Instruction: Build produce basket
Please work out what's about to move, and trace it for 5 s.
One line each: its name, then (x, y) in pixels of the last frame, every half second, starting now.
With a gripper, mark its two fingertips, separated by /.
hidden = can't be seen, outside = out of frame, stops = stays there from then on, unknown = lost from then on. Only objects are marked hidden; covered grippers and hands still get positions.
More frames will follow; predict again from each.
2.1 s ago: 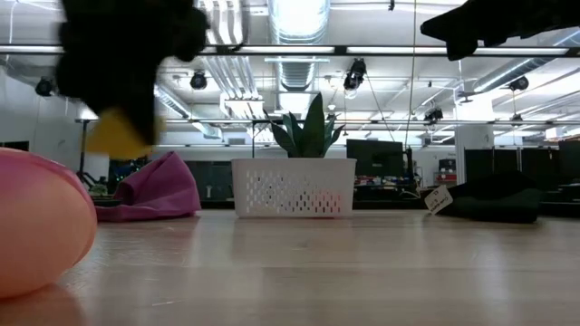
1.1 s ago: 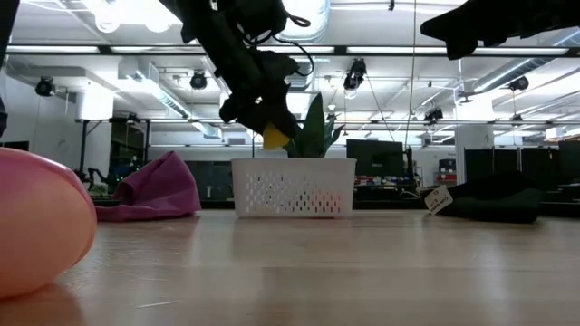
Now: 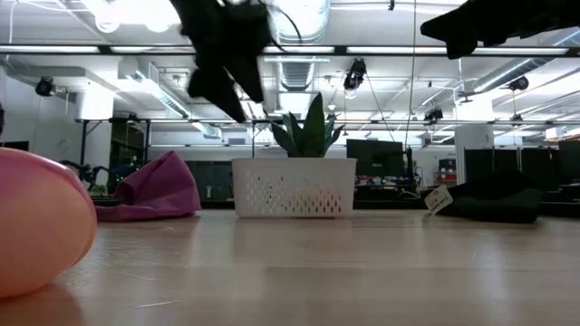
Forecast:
yellow toy pineapple with green top: hidden hidden hidden hidden hidden hidden hidden hidden (140, 169) (264, 104) (269, 135)
robot's left gripper: (241, 118)/(255, 101) (80, 94)/(88, 78) (38, 146)/(29, 155) (19, 173)/(7, 188) (2, 209)/outside (15, 209)/outside (43, 212)/outside (33, 214)/outside (144, 173)/(131, 180) (261, 109)/(264, 113) (266, 139)/(269, 141)

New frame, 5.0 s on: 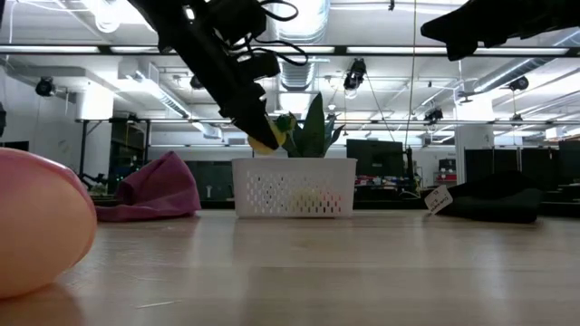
yellow toy pineapple with green top: (269, 135) (272, 139) (276, 176) (279, 193) stops
pink-orange toy peach: (14, 223) (14, 223) (14, 223) (14, 223) (14, 223) (14, 223) (14, 223) (14, 223) (21, 222) (27, 221) (33, 219)
robot's left gripper: (266, 139)/(269, 141) (269, 143)/(271, 145) (271, 151)/(274, 154) (281, 135)/(282, 133) (209, 62)/(190, 24) (67, 93)/outside (75, 117)/outside (91, 155)/outside (60, 245)/outside (59, 271)/outside (55, 267)/outside

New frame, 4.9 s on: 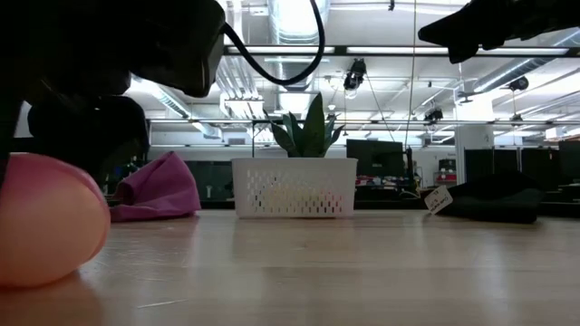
pink-orange toy peach: (32, 220) (40, 215) (63, 183) (155, 141) (263, 100) (267, 134) (269, 161) (270, 181) (272, 185) (273, 189) (274, 191)
robot's left gripper: (58, 267)/outside (50, 262)/outside (80, 213)/(21, 202) (181, 161)/(161, 153) (260, 115)/(257, 108) (263, 144)/(264, 143) (263, 150)/(264, 148) (267, 149)/(269, 145) (343, 70)/(344, 60) (268, 14)/(268, 14) (155, 9)/(155, 9)

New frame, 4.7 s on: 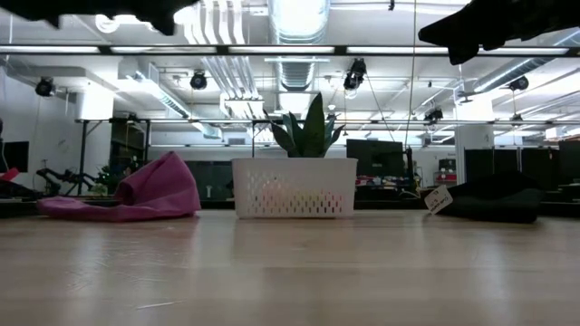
robot's left gripper: outside (142, 27)/(142, 27) (140, 70)/(140, 70) (142, 74)/(142, 74) (139, 79)/(139, 79) (138, 79)/(138, 79) (138, 83)/(138, 83) stops
robot's right gripper: (419, 37)/(418, 37) (420, 42)/(419, 42) (421, 36)/(421, 36) (444, 53)/(444, 53) (456, 70)/(456, 70) (456, 79)/(456, 79) (456, 89)/(456, 89) stops

